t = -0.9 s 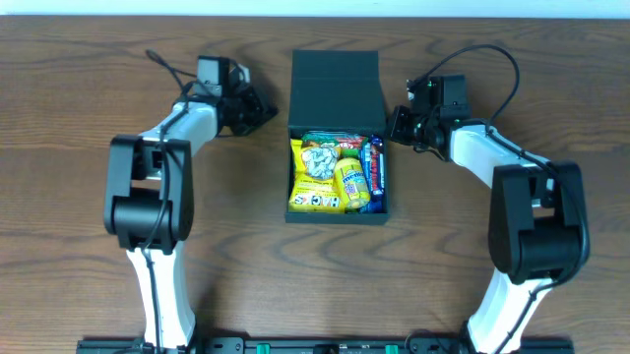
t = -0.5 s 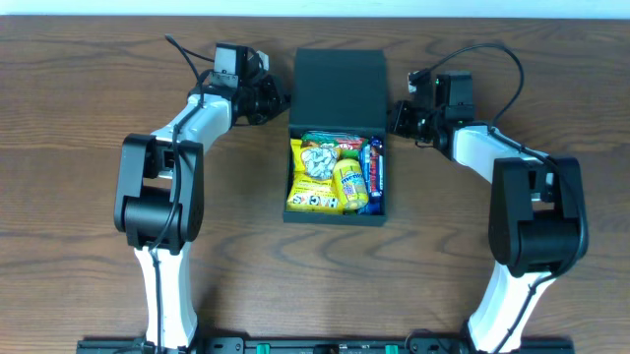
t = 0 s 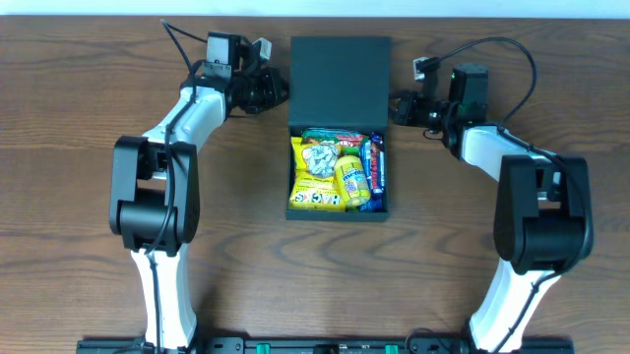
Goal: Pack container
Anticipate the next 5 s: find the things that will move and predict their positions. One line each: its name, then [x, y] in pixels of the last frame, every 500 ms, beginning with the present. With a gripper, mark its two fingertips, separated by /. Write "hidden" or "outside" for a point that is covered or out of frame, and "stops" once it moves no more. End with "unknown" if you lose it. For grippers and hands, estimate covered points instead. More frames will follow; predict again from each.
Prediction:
dark green box with hinged lid: [339, 129] [340, 119] [336, 143] [333, 163] [331, 169] [330, 173] [330, 173] [330, 173] [327, 173] [322, 174] [322, 174]
robot's left gripper: [295, 91]/[296, 90] [297, 85]/[298, 85] [290, 86]/[291, 86] [270, 93]/[271, 93] [264, 142]/[265, 142] [266, 183]/[267, 183] [267, 193]/[268, 193] [268, 189]/[269, 189] [268, 189]/[269, 189] [268, 190]/[268, 190] [257, 186]/[258, 186]
robot's right gripper: [378, 98]/[378, 98] [373, 92]/[373, 92] [374, 90]/[374, 90] [393, 108]/[393, 108] [404, 162]/[404, 162] [383, 172]/[383, 172] [377, 164]/[377, 164] [398, 162]/[398, 162] [380, 152]/[380, 152] [376, 151]/[376, 151] [389, 161]/[389, 161]

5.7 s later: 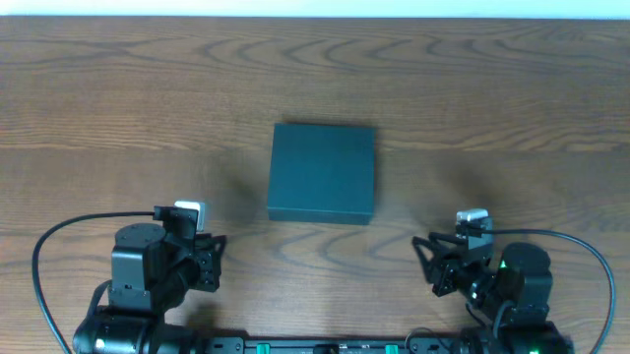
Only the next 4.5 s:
robot's left gripper: [212, 237]/[225, 239] [196, 232]/[242, 236] [183, 226]/[232, 230] [177, 219]/[225, 222] stops
robot's right gripper: [414, 241]/[429, 237] [402, 242]/[440, 237] [402, 243]/[440, 239] [402, 244]/[440, 240] [403, 244]/[440, 240] [405, 244]/[444, 240] [417, 243]/[465, 231] stops

